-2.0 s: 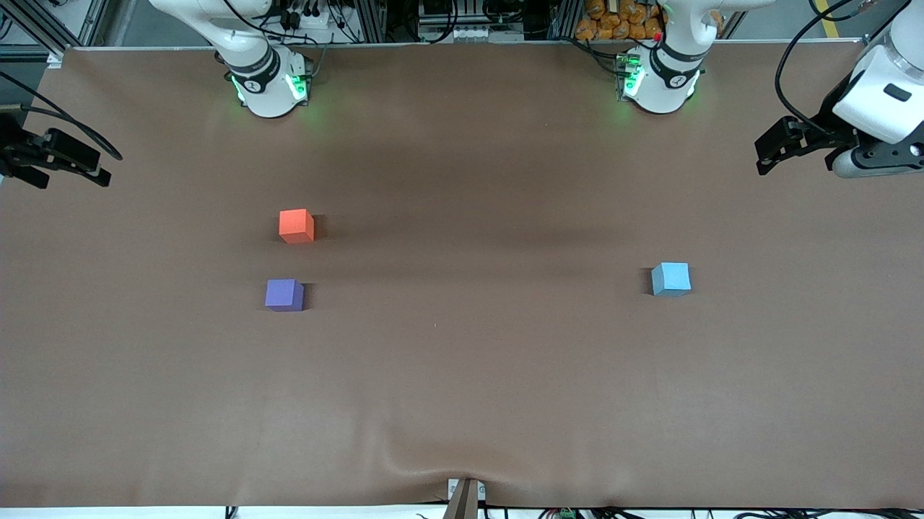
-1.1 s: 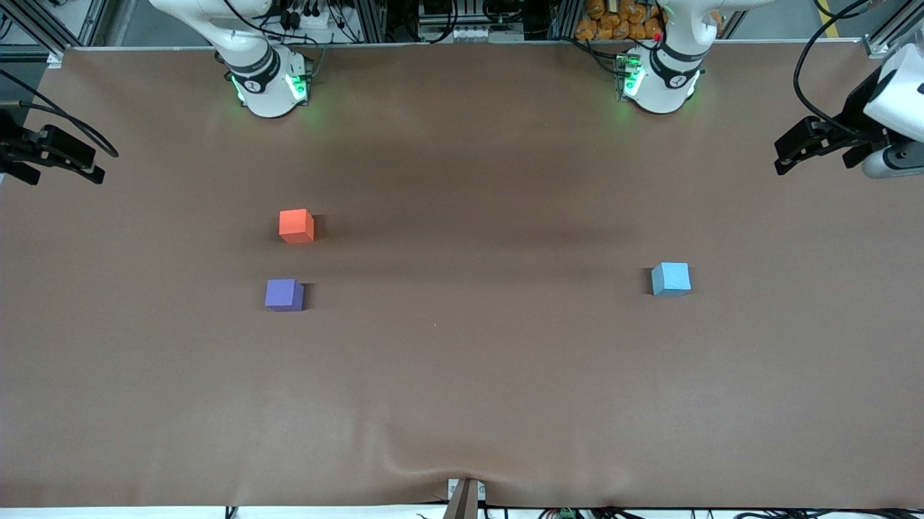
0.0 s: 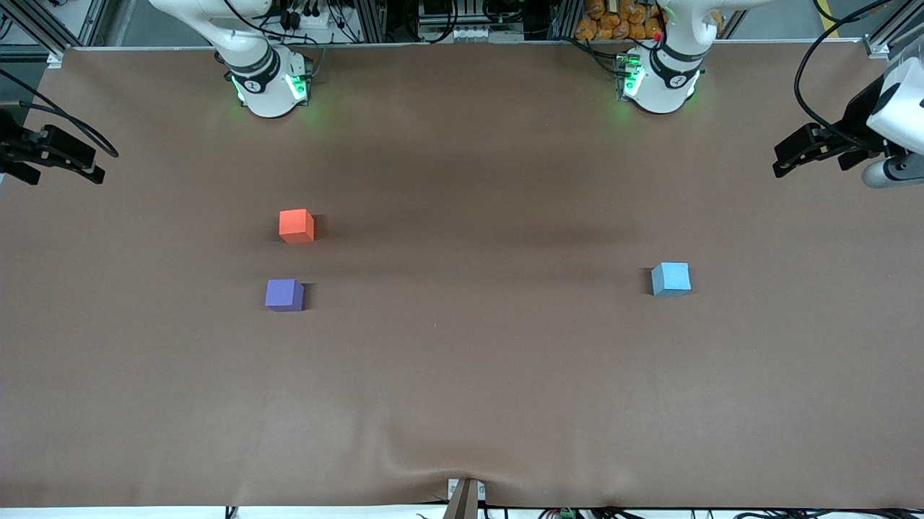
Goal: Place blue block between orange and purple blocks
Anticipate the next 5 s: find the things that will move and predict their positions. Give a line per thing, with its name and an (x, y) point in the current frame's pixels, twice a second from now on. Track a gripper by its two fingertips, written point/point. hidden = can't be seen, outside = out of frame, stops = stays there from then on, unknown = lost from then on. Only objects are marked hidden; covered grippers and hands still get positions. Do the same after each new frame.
light blue block: (670, 278) (670, 278) (670, 278) (670, 278) (670, 278) (596, 284) (523, 290) hidden (442, 280) stops
robot's left gripper: (778, 172)/(838, 165) (759, 212)/(814, 205) (692, 277)/(735, 272) (666, 279)/(704, 275) (654, 281)/(686, 278) (631, 282)/(653, 285) (520, 282)/(542, 289) (442, 271)/(464, 275) (427, 270)/(466, 268) (582, 279)/(632, 268) (772, 237)/(832, 232)
robot's right gripper: (42, 180)/(102, 179) (42, 180)/(102, 179) (43, 180)/(102, 179) (43, 180)/(102, 179) (43, 180)/(102, 179) (42, 181)/(101, 180) (41, 181)/(100, 180) (41, 181)/(100, 180) (40, 181)/(100, 180) (47, 186)/(106, 184) (178, 231)/(232, 217)

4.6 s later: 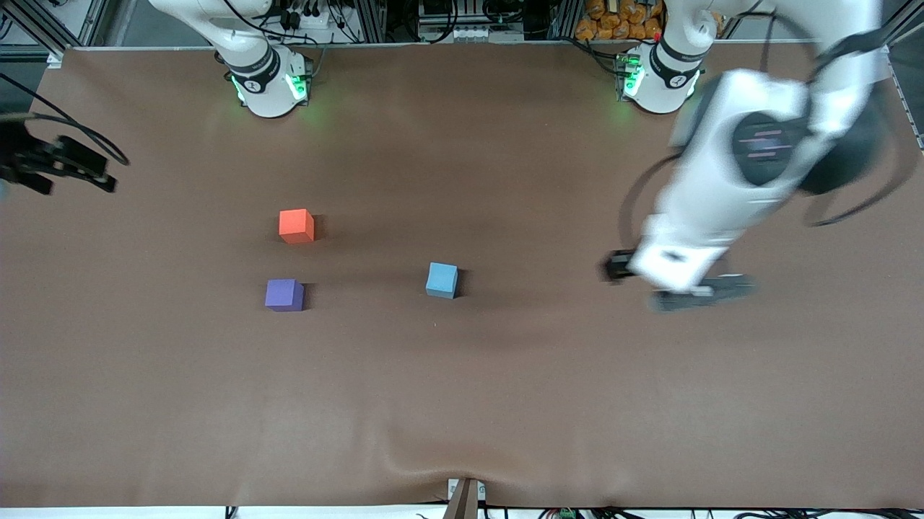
light blue block: (442, 280) (442, 280) (442, 280) (442, 280) (442, 280) (442, 280) (413, 286) (361, 287) (328, 270) (296, 254) (286, 250)
robot's left gripper: (615, 278)/(667, 267) (787, 228)/(848, 223) (783, 204)/(843, 200) (783, 198)/(844, 195) (780, 199)/(841, 195) (777, 196)/(838, 193) (773, 196)/(833, 194) (773, 208)/(834, 205) (765, 212)/(826, 210) stops
robot's right gripper: (58, 191)/(116, 188) (199, 237)/(252, 221) (289, 267)/(336, 256) (394, 271)/(435, 278) (420, 273)/(457, 281) (427, 277)/(460, 282) (419, 289)/(441, 294) (312, 274)/(336, 280) (260, 242)/(283, 243) (266, 243)/(288, 243) (272, 249)/(293, 248)

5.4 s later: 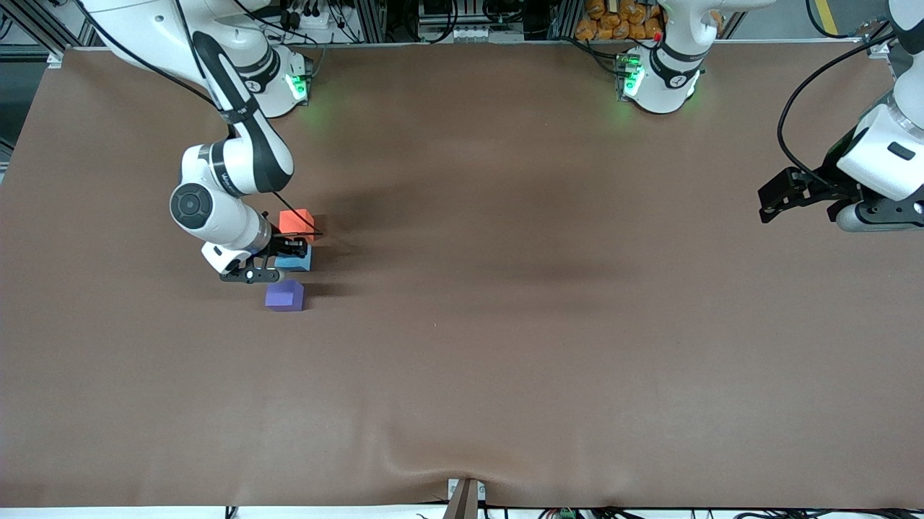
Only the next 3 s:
robot's right gripper: (281, 254)/(301, 254) (280, 258)/(300, 259) (280, 259)/(300, 259) (279, 262)/(299, 262) (268, 260)/(304, 259) (210, 246)/(251, 246) (91, 211)/(144, 212)

